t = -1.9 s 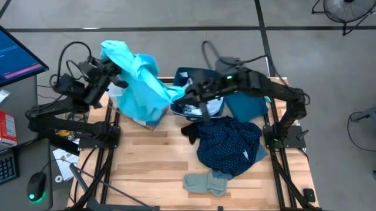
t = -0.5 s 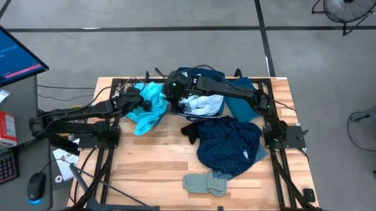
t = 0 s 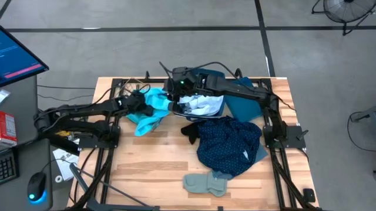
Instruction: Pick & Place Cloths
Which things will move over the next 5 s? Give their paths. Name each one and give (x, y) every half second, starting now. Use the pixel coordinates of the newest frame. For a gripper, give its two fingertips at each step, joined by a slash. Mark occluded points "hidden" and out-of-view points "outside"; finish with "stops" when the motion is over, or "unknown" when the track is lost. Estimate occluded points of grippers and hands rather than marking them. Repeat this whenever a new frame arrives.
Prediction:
robot's left gripper: (146, 104)/(147, 104) (142, 91)/(148, 95) (141, 92)/(144, 95) (137, 89)/(137, 89) (129, 77)/(129, 77) (128, 77)/(128, 77) (144, 92)/(147, 96) (156, 97)/(161, 105) (143, 99)/(143, 99) (140, 107)/(140, 107) (144, 95)/(145, 95)
robot's right gripper: (162, 95)/(162, 90) (175, 102)/(176, 91) (175, 108)/(177, 98) (163, 113)/(163, 111) (146, 94)/(146, 94) (151, 109)/(151, 108) (153, 100)/(156, 89) (174, 101)/(176, 89) (178, 103)/(179, 90) (178, 94)/(181, 83) (180, 94)/(183, 82)

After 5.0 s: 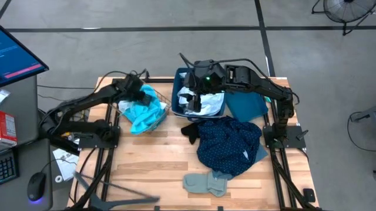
grey clothes hanger: (110, 195) (122, 188) stops
robot's left gripper: (144, 95)/(145, 95) (138, 88)/(143, 90) (141, 90)/(141, 90) (153, 118)/(153, 118) (143, 112)/(143, 112) (143, 105)/(143, 105) (143, 109)/(143, 109) (143, 96)/(143, 96) (141, 87)/(141, 87) (140, 89)/(139, 91) (143, 106)/(136, 116)
robot's right gripper: (180, 94)/(183, 82) (190, 92)/(192, 79) (194, 93)/(195, 80) (196, 96)/(198, 83) (196, 96)/(198, 83) (196, 95)/(198, 82) (196, 93)/(198, 81) (196, 94)/(198, 81) (211, 108)/(216, 98) (215, 136)/(223, 128) (223, 150)/(231, 144)

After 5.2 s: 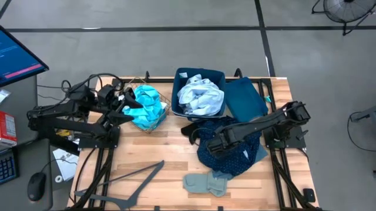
navy dotted shirt: (229, 145) (229, 145) (220, 131) (195, 82) (206, 66) (198, 72) (192, 79) (194, 93) (198, 97) (200, 99) (200, 100)
robot's left gripper: (143, 107)/(135, 117) (143, 107)/(136, 116) (142, 108)/(137, 115) (142, 108)/(137, 114) (143, 105)/(139, 111) (143, 105)/(139, 111) (144, 107)/(141, 112) (145, 107)/(141, 113) (148, 108)/(145, 113) (157, 108)/(155, 113) (161, 102)/(161, 107)
robot's right gripper: (223, 147)/(230, 142) (223, 144)/(224, 144) (205, 111)/(205, 111) (210, 33)/(210, 33) outside outside (179, 37)/(179, 37) (210, 63)/(210, 63) (210, 67)/(210, 67) (196, 91)/(197, 91) (197, 95)/(201, 92)

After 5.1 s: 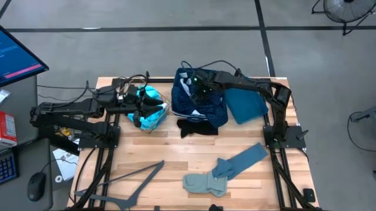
robot's left gripper: (163, 103)/(163, 108) (164, 104)/(164, 109) (161, 109)/(159, 114) (159, 108)/(157, 113) (159, 108)/(158, 113) (159, 107)/(158, 112) (160, 104)/(158, 109) (162, 103)/(162, 107) (163, 103)/(162, 108) (166, 109)/(166, 114) (166, 114)/(165, 119)
robot's right gripper: (195, 95)/(199, 90) (200, 94)/(207, 84) (220, 123)/(229, 114) (218, 129)/(227, 122) (215, 125)/(216, 125) (208, 93)/(208, 93) (202, 95)/(202, 95) (199, 101)/(201, 99) (197, 83)/(205, 77) (224, 119)/(233, 113) (228, 166)/(237, 163)

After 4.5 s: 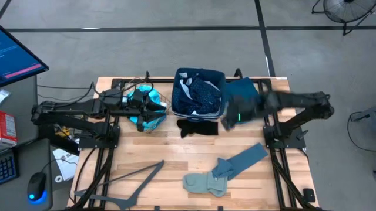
blue sock: (240, 162) (240, 162) (237, 163) (232, 156) (229, 126) (239, 93) (244, 84) (243, 89) (243, 95) stops
robot's left gripper: (166, 109)/(166, 114) (166, 114)/(165, 119) (166, 114)/(165, 119) (166, 114)/(165, 119) (166, 114)/(165, 119) (166, 114)/(165, 119) (166, 114)/(165, 119) (164, 113)/(163, 118) (122, 90)/(117, 96) (115, 100)/(112, 103) (131, 111)/(131, 111)
robot's right gripper: (224, 119)/(233, 113) (228, 166)/(237, 163) (230, 173)/(237, 169) (229, 160)/(230, 160) (228, 130)/(228, 130) (246, 86)/(246, 86) (254, 79)/(254, 79) (250, 85)/(250, 85) (249, 96)/(249, 96) (245, 94)/(245, 94) (248, 93)/(250, 92)

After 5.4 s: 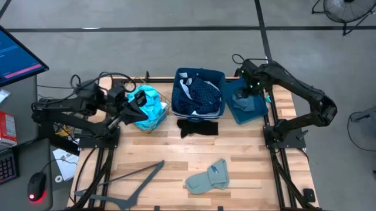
pale green sock: (209, 178) (209, 178) (209, 178) (208, 178) (206, 178) (201, 181) (193, 144) (224, 106) (255, 67) (258, 69) (242, 87)
robot's left gripper: (148, 118)/(148, 118) (149, 99)/(149, 99) (105, 75)/(105, 75) (159, 89)/(159, 89) (179, 94)/(179, 94) (152, 85)/(152, 85) (141, 107)/(141, 107) (136, 90)/(136, 90) (168, 93)/(168, 93) (183, 122)/(183, 122) (174, 108)/(174, 108)
robot's right gripper: (243, 96)/(250, 94) (229, 102)/(232, 100) (228, 154)/(229, 150) (217, 179)/(222, 171) (209, 182)/(217, 173) (205, 184)/(205, 180) (200, 149)/(200, 149) (232, 105)/(232, 104) (258, 67)/(259, 67) (266, 65)/(266, 65) (246, 86)/(246, 86)

